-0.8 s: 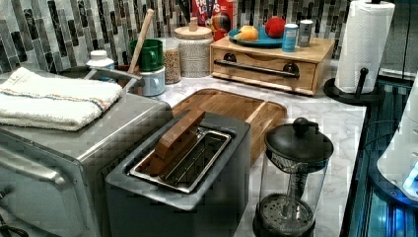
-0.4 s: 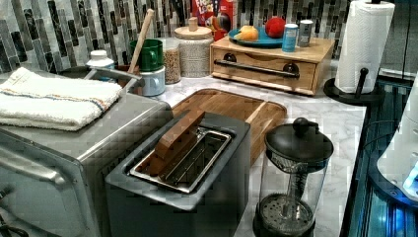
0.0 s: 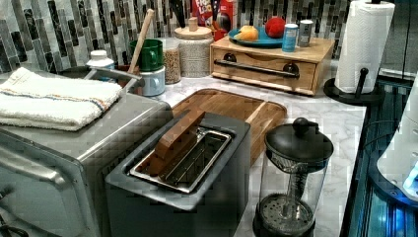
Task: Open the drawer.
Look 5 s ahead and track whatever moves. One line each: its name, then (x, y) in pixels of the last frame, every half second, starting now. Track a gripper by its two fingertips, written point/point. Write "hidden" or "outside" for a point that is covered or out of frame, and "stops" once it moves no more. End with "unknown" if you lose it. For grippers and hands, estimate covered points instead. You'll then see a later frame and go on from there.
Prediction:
black robot gripper: (183, 28)/(216, 30) (203, 31)/(229, 29) (223, 34)/(243, 28) (239, 35)/(253, 27) (231, 35)/(248, 27) (228, 45)/(244, 34) (241, 72)/(253, 58) (253, 90)/(263, 74) (253, 90)/(264, 73) (247, 89)/(262, 74) (232, 97)/(247, 81)

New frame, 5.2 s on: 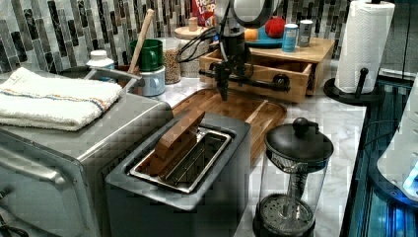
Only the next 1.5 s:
wooden drawer with black handle: (255, 75) (247, 83) stops
black robot gripper: (225, 101)/(240, 85) (209, 112)/(225, 95) (206, 111)/(225, 95) (204, 110)/(225, 94)

